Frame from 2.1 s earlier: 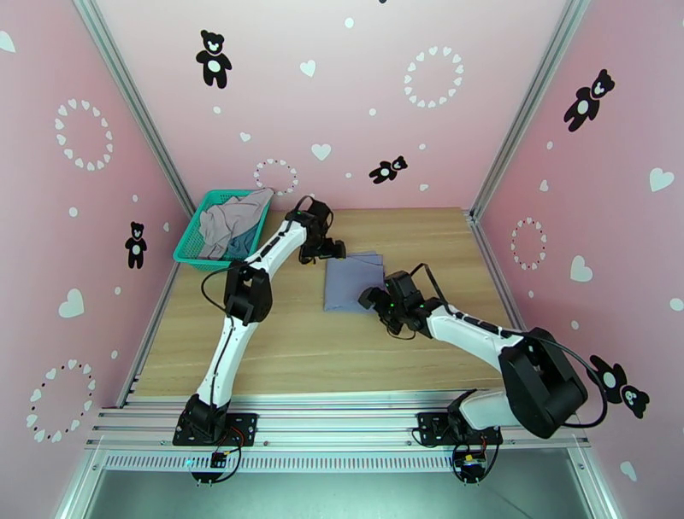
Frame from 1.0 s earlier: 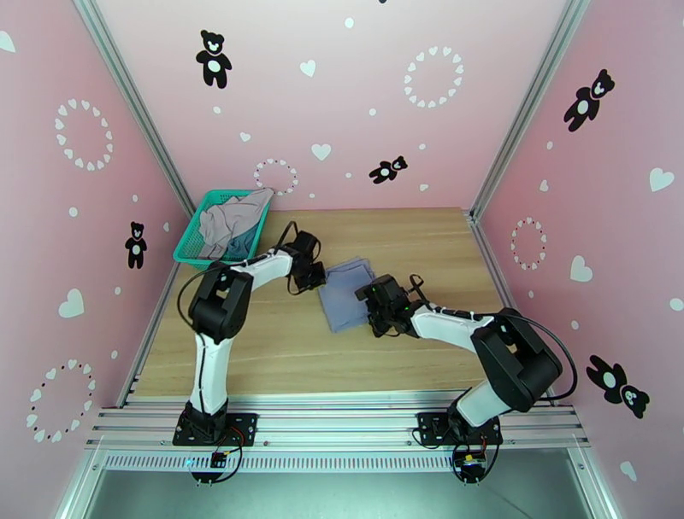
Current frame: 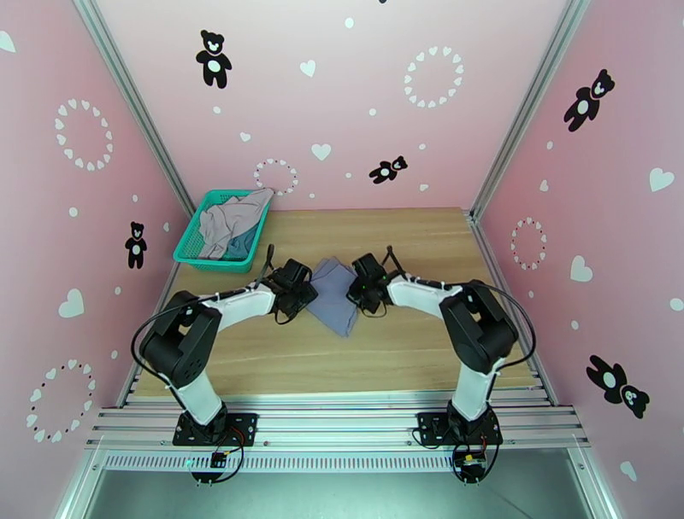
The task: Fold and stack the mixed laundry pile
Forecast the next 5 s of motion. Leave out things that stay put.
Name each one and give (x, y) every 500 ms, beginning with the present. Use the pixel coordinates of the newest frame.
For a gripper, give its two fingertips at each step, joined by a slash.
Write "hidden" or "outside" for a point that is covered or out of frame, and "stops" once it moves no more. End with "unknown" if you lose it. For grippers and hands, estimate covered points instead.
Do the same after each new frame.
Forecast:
folded purple garment: (335, 296) (342, 260) (344, 248) (357, 239) stops
left gripper: (316, 297)/(314, 293) (311, 286)/(305, 276) (309, 285)/(302, 273) (307, 287)/(300, 276) (305, 287)/(298, 276) (286, 255)/(280, 242) (267, 235)/(261, 223) (254, 226)/(248, 217) (244, 225)/(240, 220) (232, 211)/(229, 208) (220, 194)/(218, 192)
right gripper: (349, 298)/(351, 294) (355, 258)/(355, 254) (357, 246)/(357, 242) (368, 237)/(367, 233) (364, 237)/(363, 230) (386, 234)/(386, 222) (376, 255)/(377, 247) (374, 269)/(375, 261) (378, 278)/(379, 268) (380, 289)/(381, 278) (382, 300)/(383, 288)

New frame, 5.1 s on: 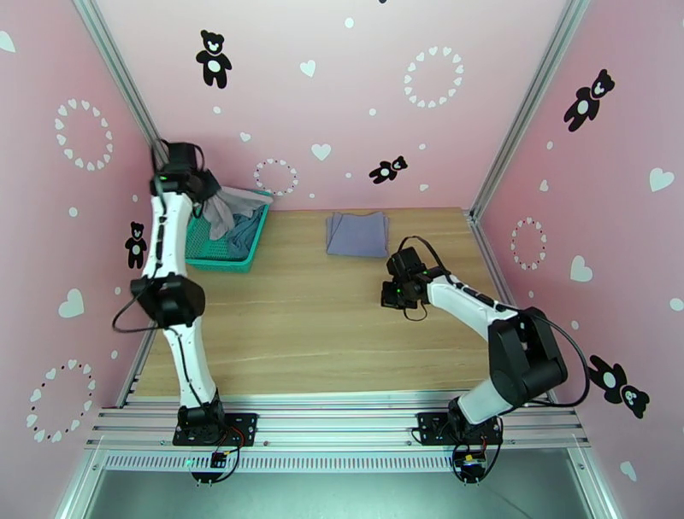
light mauve tank top: (229, 207) (235, 248) (303, 267) (288, 281) (319, 276) (349, 276) (372, 297) (385, 315) (360, 318) (360, 314) (360, 312)
left gripper: (218, 191)/(216, 189) (245, 201)/(243, 198) (285, 236)/(284, 233) (288, 242)/(287, 238) (299, 249)/(298, 245) (314, 262)/(313, 259) (352, 304)/(351, 301) (370, 338)/(370, 335) (334, 343)/(333, 338) (375, 350)/(374, 340) (381, 364)/(373, 358)
right gripper: (383, 302)/(384, 290) (388, 310)/(390, 298) (371, 317)/(369, 305) (341, 302)/(334, 293) (367, 265)/(363, 259) (386, 239)/(385, 235) (378, 253)/(376, 249) (361, 267)/(357, 264) (322, 277)/(319, 271) (360, 268)/(356, 256) (410, 276)/(410, 264)

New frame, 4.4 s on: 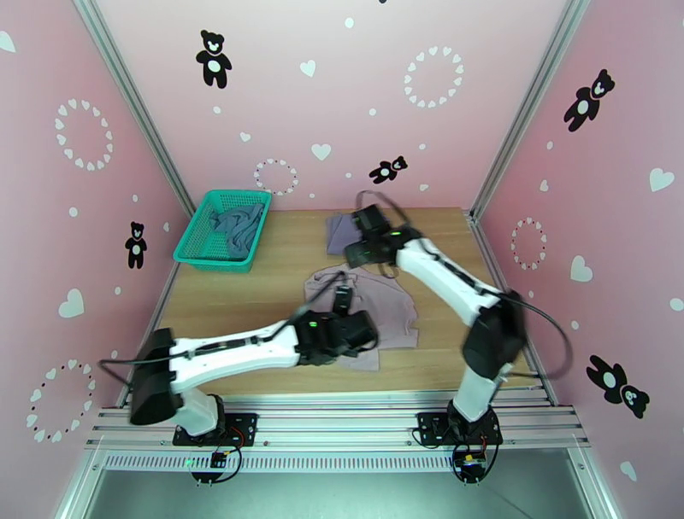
light mauve tank top: (360, 314) (360, 313) (360, 311) (360, 310) (360, 310) (354, 312) (344, 315) stops
left gripper: (374, 347)/(374, 336) (380, 361)/(373, 354) (382, 366)/(373, 362) (379, 359)/(373, 356) (355, 343)/(352, 340) (297, 329)/(295, 327) (262, 338)/(261, 334) (263, 332)/(262, 329) (262, 331)/(261, 328) (265, 330)/(263, 327) (266, 327)/(265, 324)
right gripper: (351, 266)/(345, 254) (400, 275)/(399, 262) (429, 280)/(431, 267) (428, 280)/(430, 267) (419, 291)/(421, 278) (390, 318)/(388, 306) (360, 345)/(352, 336) (348, 358)/(341, 353) (350, 354)/(342, 347) (384, 349)/(381, 339) (405, 346)/(406, 336)

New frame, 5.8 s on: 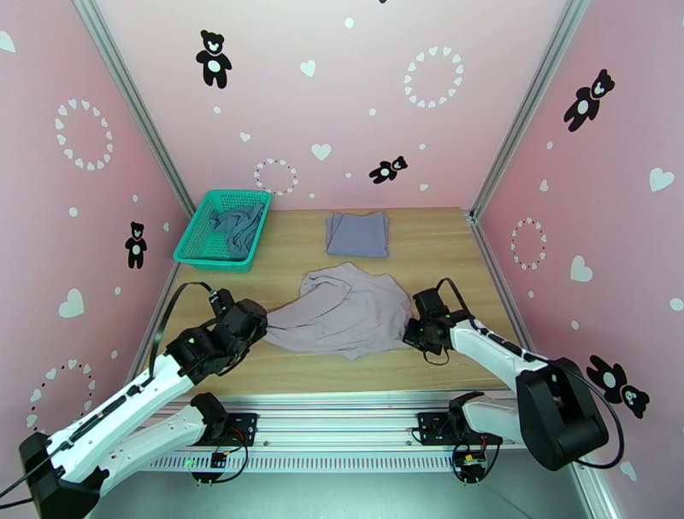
light mauve tank top: (344, 314) (333, 283) (329, 271) (320, 242) (328, 265) (329, 293) (331, 301) (334, 309) stops
left gripper: (267, 324)/(266, 320) (226, 251)/(223, 248) (214, 230)/(212, 227) (252, 217)/(250, 214) (262, 287)/(260, 283) (259, 331)/(257, 328) (258, 341)/(255, 337) (260, 350)/(256, 345) (260, 351)/(256, 346) stops
right gripper: (405, 341)/(406, 336) (445, 268)/(445, 264) (451, 225)/(452, 221) (423, 213)/(425, 209) (412, 272)/(413, 268) (415, 304)/(415, 299) (401, 322)/(398, 314) (380, 342)/(374, 331) (362, 359)/(352, 350) (357, 364)/(349, 358) (357, 365)/(352, 362)

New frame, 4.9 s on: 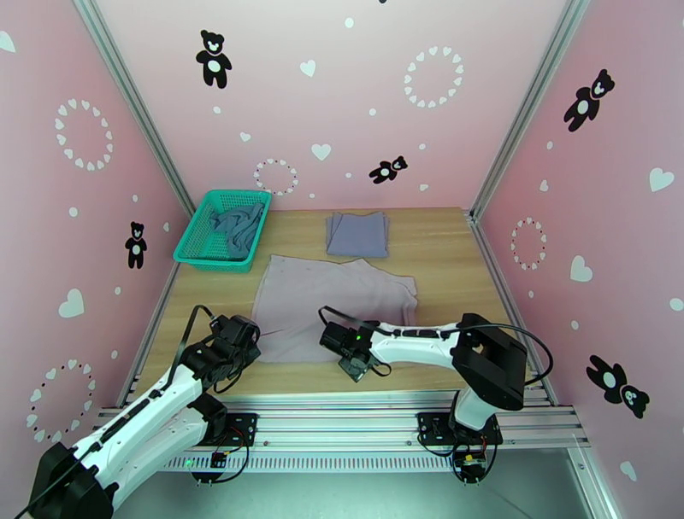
left gripper: (259, 353)/(255, 350) (260, 346)/(258, 343) (264, 332)/(262, 329) (266, 323)/(262, 319) (269, 320)/(261, 314) (270, 334)/(263, 327) (273, 334)/(266, 327) (272, 332)/(264, 325) (270, 329)/(266, 325) (272, 320)/(269, 317) (272, 312)/(269, 309)
right gripper: (357, 366)/(351, 362) (358, 355)/(355, 353) (358, 338)/(355, 336) (357, 329)/(353, 327) (356, 325)/(353, 323) stops

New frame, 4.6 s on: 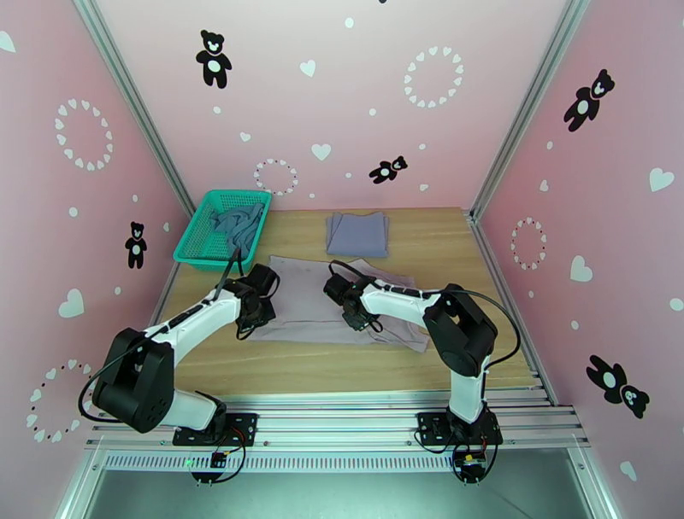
light mauve tank top: (336, 303) (336, 303) (336, 304) (337, 305) (338, 306) (337, 313) stops
left gripper: (273, 318)/(269, 315) (272, 310)/(268, 307) (273, 315)/(270, 312) (276, 324)/(272, 320) (278, 332)/(275, 328) (279, 303)/(271, 300) (277, 284)/(266, 281) (271, 279)/(261, 278) (267, 276)/(258, 275) stops
right gripper: (356, 320)/(353, 318) (357, 321)/(354, 319) (357, 327)/(353, 324) (356, 333)/(352, 331) (356, 340)/(352, 337) (357, 328)/(349, 323) (360, 319)/(350, 312) (365, 314)/(356, 306) (370, 311)/(360, 302) (371, 312)/(361, 303) (364, 298)/(355, 291)

